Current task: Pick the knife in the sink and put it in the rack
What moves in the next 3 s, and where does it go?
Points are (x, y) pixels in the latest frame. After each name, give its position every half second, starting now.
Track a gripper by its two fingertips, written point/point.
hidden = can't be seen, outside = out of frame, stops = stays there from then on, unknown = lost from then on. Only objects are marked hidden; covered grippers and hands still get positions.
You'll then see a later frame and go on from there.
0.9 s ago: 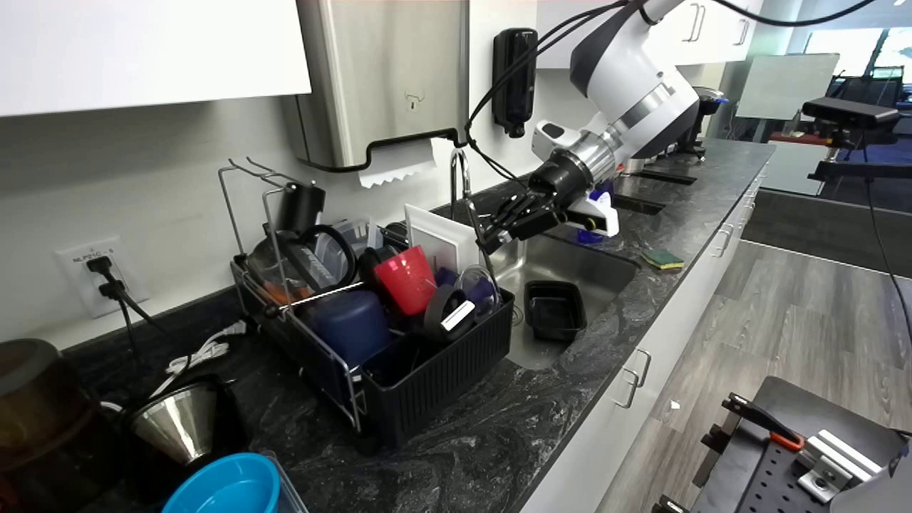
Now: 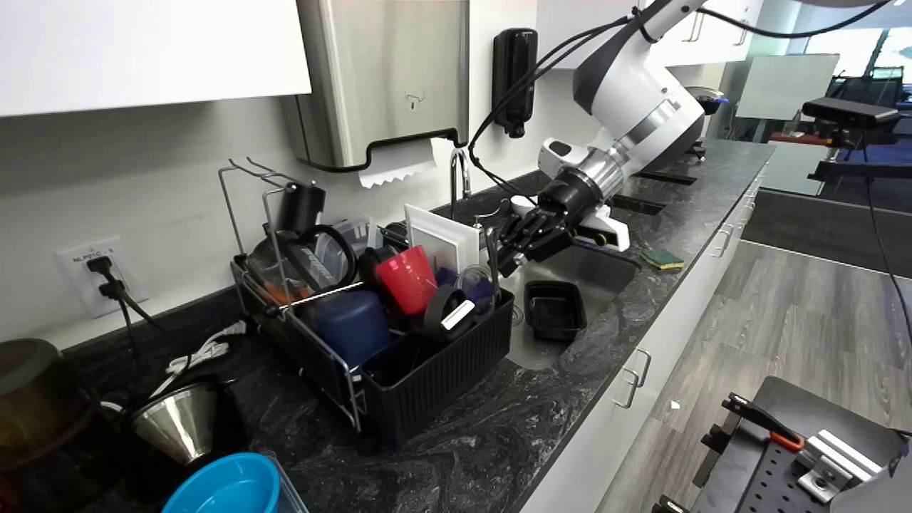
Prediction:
silver metal knife: (494, 276) (482, 301) stops
gripper: (493, 271)/(502, 276) (500, 281)/(530, 296) (503, 266)/(547, 286) (507, 237)/(562, 260) (520, 229)/(582, 250) (537, 229)/(599, 242) (546, 231)/(606, 238)

